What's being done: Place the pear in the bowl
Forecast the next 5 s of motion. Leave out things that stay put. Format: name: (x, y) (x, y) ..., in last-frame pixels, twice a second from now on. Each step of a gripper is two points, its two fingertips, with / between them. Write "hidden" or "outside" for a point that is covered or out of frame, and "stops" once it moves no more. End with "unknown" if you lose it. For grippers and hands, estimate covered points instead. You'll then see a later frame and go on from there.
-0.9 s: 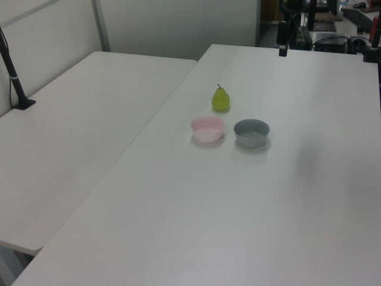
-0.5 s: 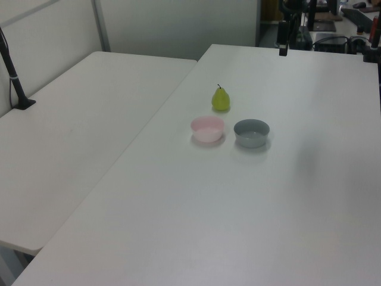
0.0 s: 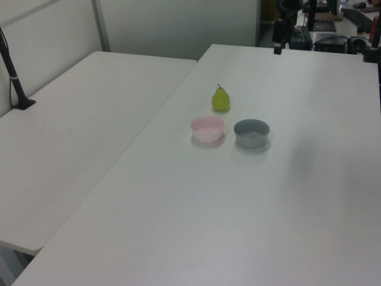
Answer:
green pear: (221, 100) (221, 100) (221, 100) (221, 100) (221, 100) (221, 99) (220, 86) (223, 62) (214, 73) (211, 95) (209, 108)
gripper: (286, 43)/(277, 54) (264, 44)/(252, 54) (240, 63)/(228, 73) (229, 79)/(218, 89) (229, 90)/(219, 102) (226, 96)/(217, 107) (224, 87)/(214, 97) (231, 56)/(220, 65) (218, 69)/(207, 78) (217, 95)/(207, 105) (215, 106)/(205, 117)

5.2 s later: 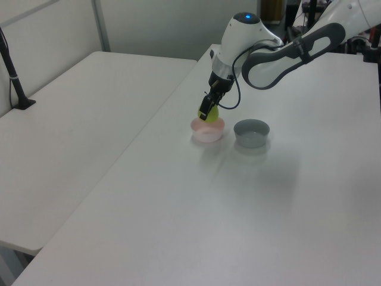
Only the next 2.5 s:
green pear: (208, 111) (206, 118) (208, 123) (210, 126) stops
gripper: (213, 108)/(203, 119) (211, 115)/(201, 126) (211, 118)/(201, 129) (212, 113)/(200, 125) (219, 96)/(206, 108) (253, 65)/(241, 77)

